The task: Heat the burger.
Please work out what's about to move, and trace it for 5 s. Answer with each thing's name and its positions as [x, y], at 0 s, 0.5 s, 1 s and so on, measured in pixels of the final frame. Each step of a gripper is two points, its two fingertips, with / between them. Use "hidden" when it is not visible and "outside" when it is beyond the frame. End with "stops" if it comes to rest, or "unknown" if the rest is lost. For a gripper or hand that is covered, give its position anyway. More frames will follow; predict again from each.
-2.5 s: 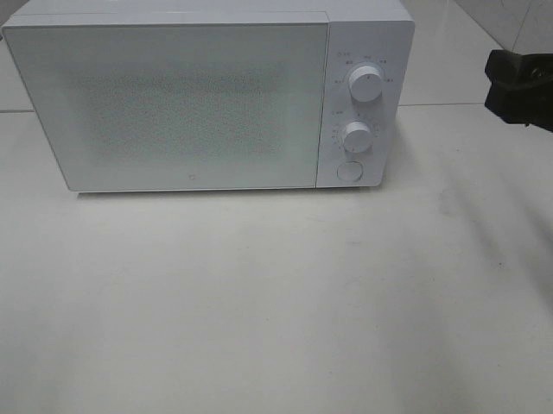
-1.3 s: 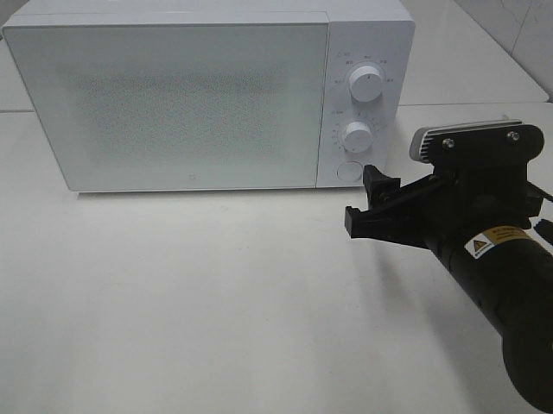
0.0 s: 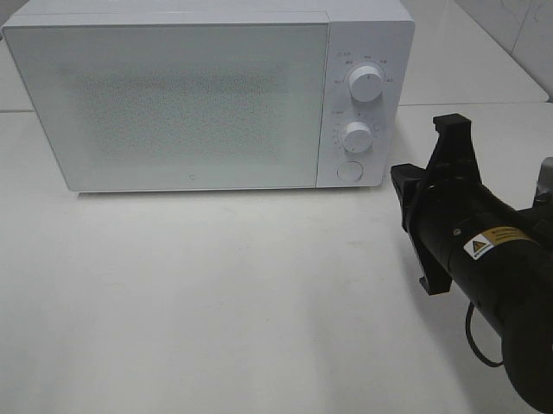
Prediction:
white microwave door: [177, 106] [177, 106] [177, 106] [177, 106] [177, 106] [177, 106] [177, 106] [164, 131] [146, 158] [123, 170] [100, 183]
black robot gripper: [397, 169]/[397, 175] [378, 191]/[378, 197] [365, 182]/[365, 188] [363, 173]/[363, 179] [347, 174]/[347, 179] [348, 170]/[348, 175] [348, 168]/[348, 174] [348, 168]/[348, 173] [347, 167]/[347, 172] [346, 165]/[346, 170] [346, 162]/[346, 167]

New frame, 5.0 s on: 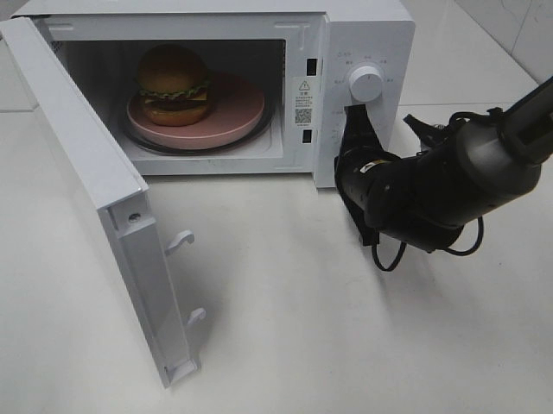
black robot gripper: [346, 162]/[346, 167] [346, 176]/[349, 179] [347, 190]/[352, 191] [372, 201]/[377, 203] [396, 209]/[401, 212] [392, 199]/[398, 204] [390, 163]/[394, 167] [359, 158]/[363, 163] [318, 172]/[322, 176] [289, 188]/[292, 193] [261, 173]/[261, 183]

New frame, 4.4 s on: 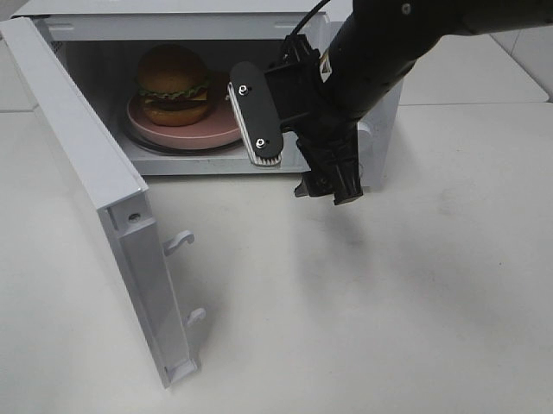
burger: [174, 85] [174, 85] [174, 85] [174, 85] [174, 85] [174, 85] [174, 85] [174, 81] [171, 85] [164, 96] [162, 97]
pink plate: [196, 110] [196, 110] [196, 110] [196, 110] [196, 110] [196, 112] [196, 112] [194, 107] [192, 110] [189, 120] [188, 121]
black robot gripper: [295, 191]/[298, 195] [267, 176]/[267, 185] [247, 164]/[247, 177] [230, 152]/[229, 170] [213, 140]/[211, 164] [203, 137]/[204, 158] [197, 134]/[201, 152] [196, 130]/[199, 144] [197, 133]/[199, 146] [201, 143]/[204, 156] [205, 145]/[208, 157]

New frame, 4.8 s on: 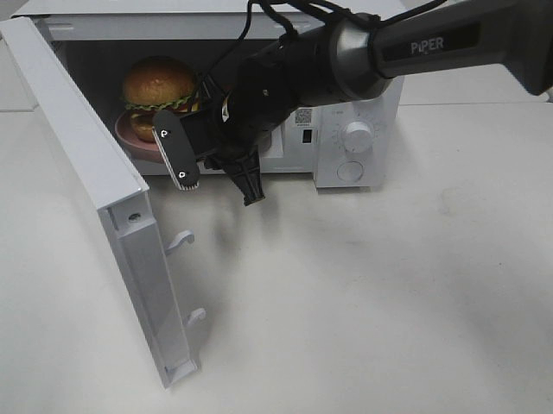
burger: [162, 99] [163, 94] [166, 92] [177, 104] [193, 108] [221, 108] [255, 116] [300, 120] [346, 124] [406, 119] [495, 114]
pink plate: [188, 122] [189, 119] [193, 119] [208, 132] [228, 138] [260, 143] [297, 155] [345, 165] [395, 173] [453, 169] [523, 160]
black robot gripper: [205, 146]/[207, 158] [206, 144]/[209, 156] [211, 146]/[214, 158] [227, 162]/[231, 174] [252, 173]/[256, 184] [288, 185]/[294, 197] [328, 202]/[335, 218] [378, 218]/[387, 238] [425, 231]/[435, 254] [476, 221]/[485, 243] outside

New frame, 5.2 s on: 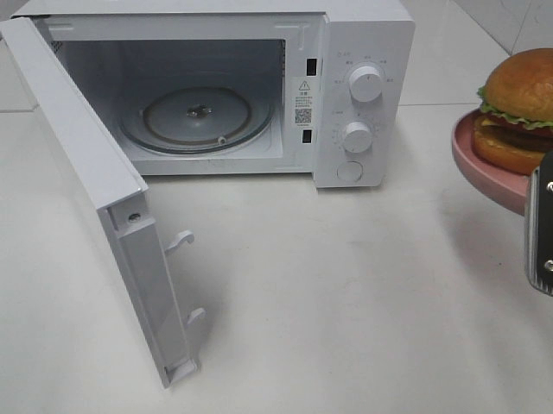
burger: [536, 112] [551, 110] hidden hidden hidden hidden hidden hidden hidden hidden hidden
pink plate: [551, 157] [551, 155] hidden hidden hidden hidden [551, 299] [551, 307] [551, 305] stops
black robot gripper: outside outside outside outside [551, 252]/[551, 267] [551, 278]/[551, 293] [551, 300]/[549, 315] [550, 300]/[542, 316] [539, 276]/[522, 303] [532, 257]/[511, 285] [511, 254]/[483, 283]

